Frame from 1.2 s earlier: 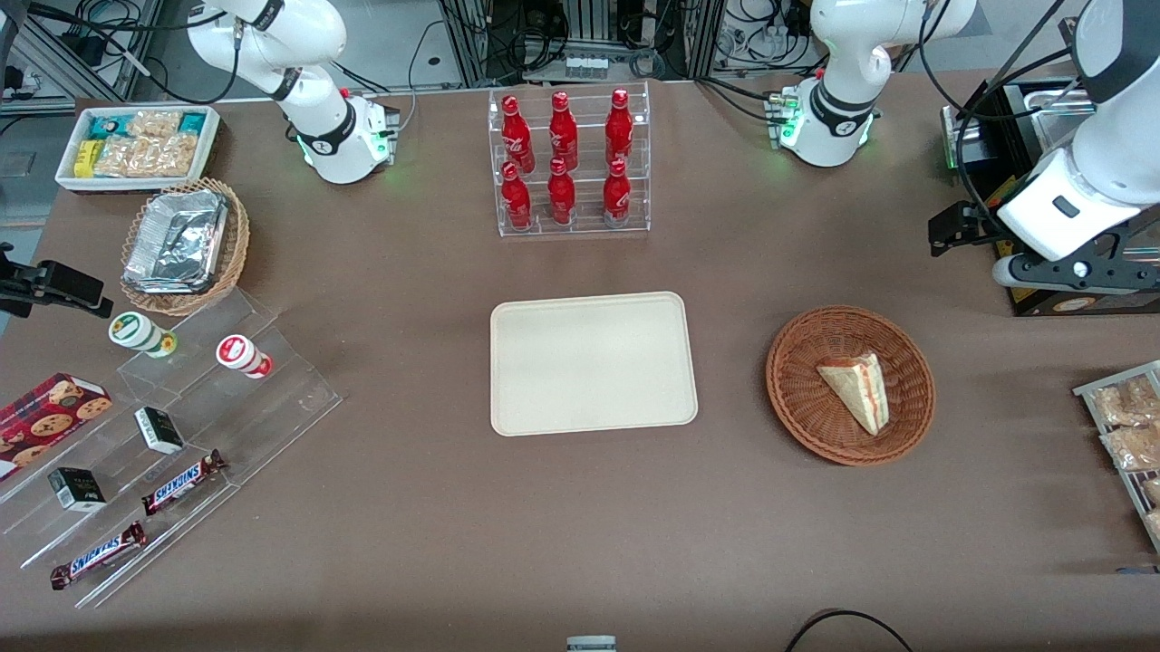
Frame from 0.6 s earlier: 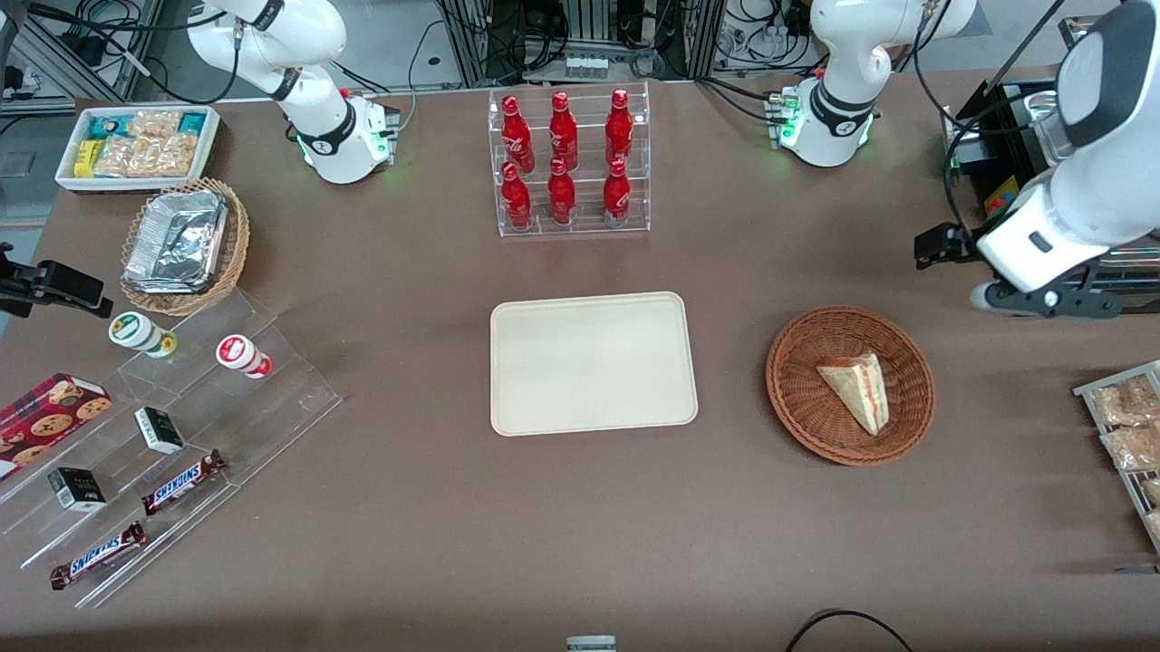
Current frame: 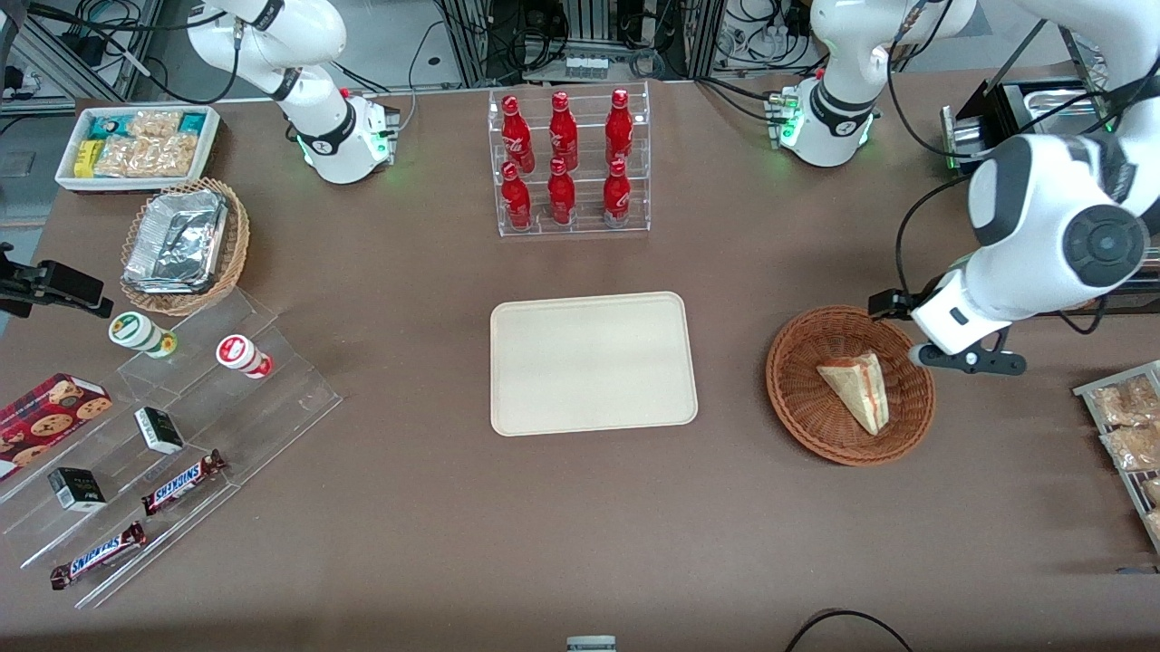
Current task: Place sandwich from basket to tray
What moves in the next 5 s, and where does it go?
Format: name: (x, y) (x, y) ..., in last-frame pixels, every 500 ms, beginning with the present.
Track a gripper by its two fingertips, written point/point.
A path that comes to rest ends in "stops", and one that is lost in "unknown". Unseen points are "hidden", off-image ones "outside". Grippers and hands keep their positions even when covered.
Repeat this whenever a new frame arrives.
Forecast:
triangular sandwich: (859, 389) (859, 389) (859, 389) (859, 389) (861, 391) (868, 399) (851, 399) (783, 392) (706, 385) (638, 372) (592, 365)
gripper: (877, 316)/(937, 322) (869, 351)/(923, 346) (864, 383)/(900, 353) (858, 385)/(891, 354) (848, 388)/(881, 358) (856, 387)/(869, 376) (861, 388)/(869, 384) (783, 379)/(791, 377) (702, 366)/(711, 365) (622, 350)/(631, 348) (589, 340)/(597, 338)

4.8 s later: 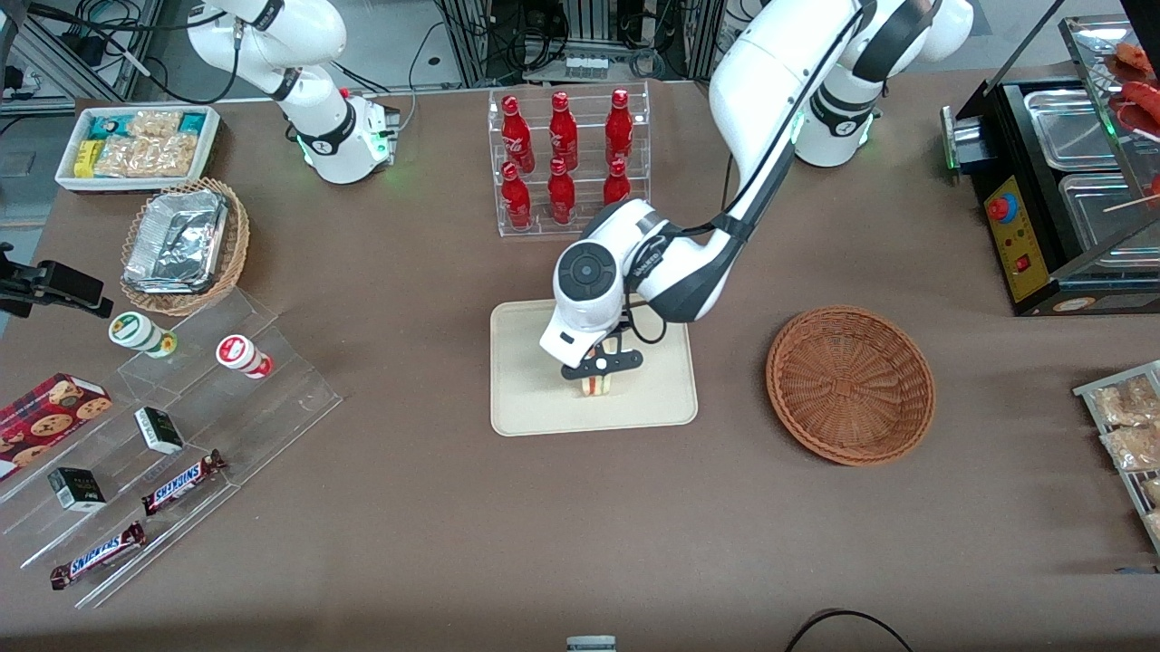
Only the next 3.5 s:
gripper: (591, 340)/(599, 338) (586, 343)/(594, 341) (581, 352)/(603, 346) (558, 348)/(609, 335) (599, 348)/(656, 333) (705, 380)/(766, 366) (818, 358)/(882, 354) (903, 308)/(973, 314)

